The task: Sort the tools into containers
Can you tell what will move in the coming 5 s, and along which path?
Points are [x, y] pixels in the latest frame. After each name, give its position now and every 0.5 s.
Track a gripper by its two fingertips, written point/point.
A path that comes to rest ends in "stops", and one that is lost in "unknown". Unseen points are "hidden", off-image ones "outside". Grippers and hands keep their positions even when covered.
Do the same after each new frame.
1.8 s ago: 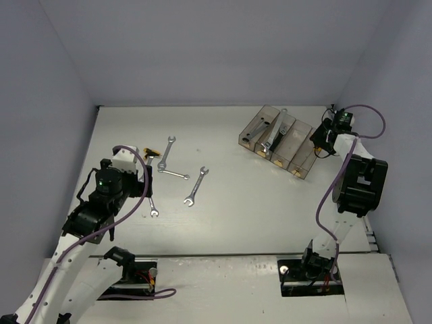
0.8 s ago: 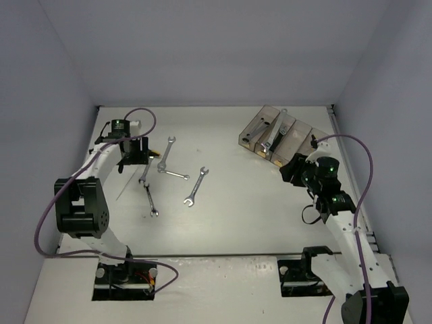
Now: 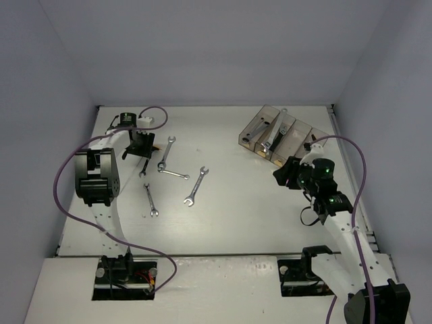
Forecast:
yellow and black T-handle hex key: [143, 157] [144, 156] [144, 156] [146, 155] [162, 147] [198, 150] [224, 165] [226, 166] [232, 164] [265, 156] [310, 152]
robot's left gripper: [142, 155]/[150, 157] [145, 153]/[152, 155] [144, 150]/[148, 151] [148, 150]/[148, 151] [149, 138]/[150, 138] [205, 149]/[205, 150] [228, 162]/[229, 162] [231, 163]/[231, 164] [230, 162]/[231, 162] [191, 149]/[209, 155] [137, 151]/[160, 156]
robot's right gripper: [275, 173]/[283, 174] [273, 175]/[281, 175] [272, 175]/[280, 176] [271, 176]/[279, 176] [268, 175]/[276, 176] [257, 155]/[265, 155] [243, 156]/[252, 155] [236, 159]/[243, 158] [237, 158]/[239, 158] [274, 144]/[276, 144] [317, 141]/[319, 141]

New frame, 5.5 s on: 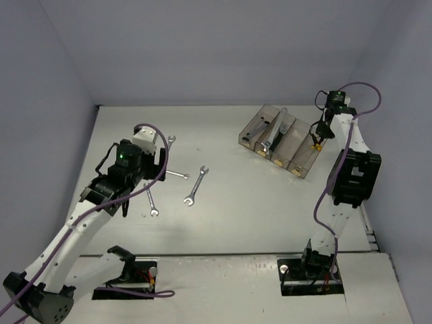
large silver open-end wrench: [196, 187] [196, 187] [196, 187] [196, 187] [196, 187] [196, 187] [200, 191] [208, 191] [216, 190] [217, 188] [217, 195]
robot's left gripper: [142, 159]/[164, 164] [143, 158]/[164, 164] [143, 158]/[164, 164] [139, 158]/[161, 163] stops
robot's right gripper: [322, 137]/[324, 138] [319, 138]/[324, 139] [295, 130]/[303, 132] [230, 152]/[238, 153] [203, 177]/[210, 178] [196, 179]/[203, 180] [204, 187]/[209, 187] [214, 187]/[217, 186] [219, 185]/[222, 185] [215, 184]/[217, 184] [215, 192]/[217, 191]

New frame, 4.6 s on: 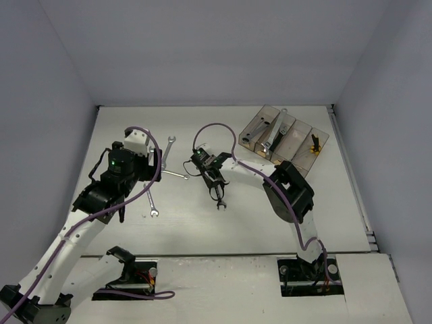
large silver open-end wrench: [217, 188] [217, 195] [216, 197] [216, 199] [218, 198] [236, 178] [269, 141] [292, 136] [292, 144] [292, 147] [292, 147]
robot's left gripper: [136, 158]/[159, 162] [136, 158]/[158, 162] [136, 158]/[158, 162] [136, 158]/[158, 162] [135, 158]/[158, 162] [135, 158]/[158, 162] [135, 158]/[158, 162] [134, 158]/[157, 162] [135, 158]/[158, 162] [152, 152]/[173, 158] [159, 142]/[173, 146]
robot's right gripper: [215, 185]/[216, 184] [214, 192]/[216, 191] [212, 198]/[217, 196] [215, 202]/[218, 200] [217, 200]/[219, 200] [228, 182]/[230, 182] [278, 134]/[279, 134] [290, 135]/[291, 136] [289, 141]/[295, 145] [289, 130]/[297, 133] [280, 163]/[288, 164]

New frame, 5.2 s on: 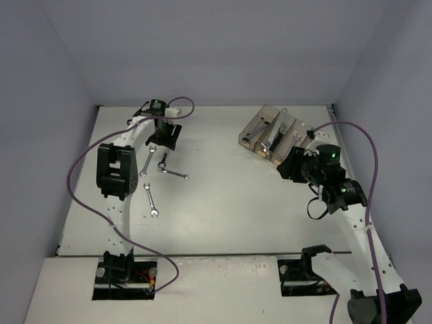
silver open-end wrench: [167, 153] [167, 153] [168, 152] [190, 161] [208, 164] [217, 164] [221, 164] [232, 159] [278, 142] [293, 142] [292, 147]
robot's left gripper: [163, 146]/[173, 150] [165, 152]/[171, 154] [171, 152]/[171, 152] [190, 162]/[191, 162] [207, 161]/[208, 161] [219, 164]/[220, 164] [222, 163]/[222, 163] [218, 163]/[225, 164] [175, 150]/[191, 153] [145, 168]/[164, 171] [141, 179]/[160, 179]
robot's right gripper: [279, 168]/[287, 169] [277, 173]/[285, 174] [276, 174]/[284, 176] [269, 176]/[276, 178] [246, 171]/[253, 173] [230, 153]/[237, 155] [223, 152]/[229, 153] [224, 151]/[224, 151] [286, 129]/[287, 129] [300, 132]/[300, 132] [297, 132]/[302, 135]

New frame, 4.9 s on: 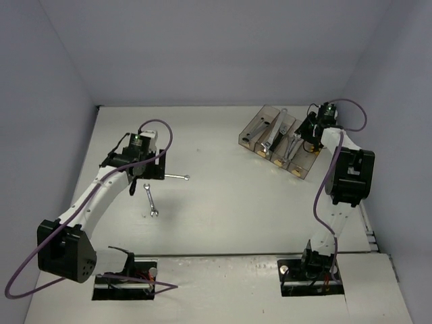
silver open-end wrench: hidden [147, 162] [147, 162] [147, 162] [148, 161] [169, 159] [203, 164] [220, 169] [224, 168] [256, 151] [288, 142]
robot's left gripper: [142, 174]/[161, 175] [137, 169]/[151, 168] [142, 158]/[151, 160] [147, 162]/[150, 163] [149, 162]/[150, 162] [168, 162]/[169, 162] [209, 164]/[210, 164] [220, 167]/[221, 167] [223, 169]/[224, 169] [205, 167]/[220, 169] [145, 177]/[165, 175]
robot's right gripper: [296, 133]/[300, 136] [299, 121]/[307, 125] [282, 158]/[291, 160] [280, 161]/[289, 163] [280, 162]/[289, 163] [263, 164]/[272, 165] [231, 167]/[239, 167] [225, 157]/[233, 157] [224, 155]/[224, 155] [255, 141]/[256, 141] [297, 122]/[297, 122]

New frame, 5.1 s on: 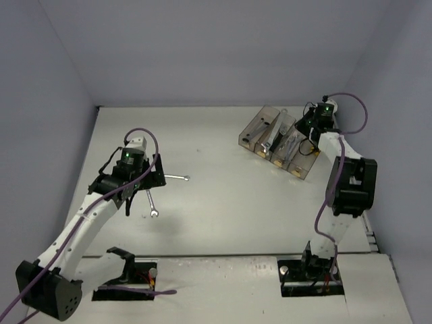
silver open-end wrench: [151, 200] [151, 200] [151, 200] [151, 199] [153, 197] [171, 191] [191, 187] [200, 188] [216, 177] [266, 143] [289, 141]
robot's left gripper: [143, 181]/[163, 177] [139, 195]/[160, 191] [146, 199]/[153, 196] [149, 198]/[152, 197] [151, 196]/[152, 196] [168, 185]/[169, 185] [196, 182]/[196, 182] [204, 183]/[204, 183] [201, 181]/[207, 181] [169, 168]/[189, 173] [164, 171]/[181, 179]
robot's right gripper: [296, 125]/[296, 125] [294, 133]/[299, 136] [311, 125]/[319, 129] [303, 143]/[311, 146] [299, 145]/[307, 148] [258, 158]/[266, 159] [218, 170]/[225, 170] [201, 169]/[208, 168] [206, 167]/[206, 166] [282, 117]/[282, 117] [292, 134]/[294, 135]

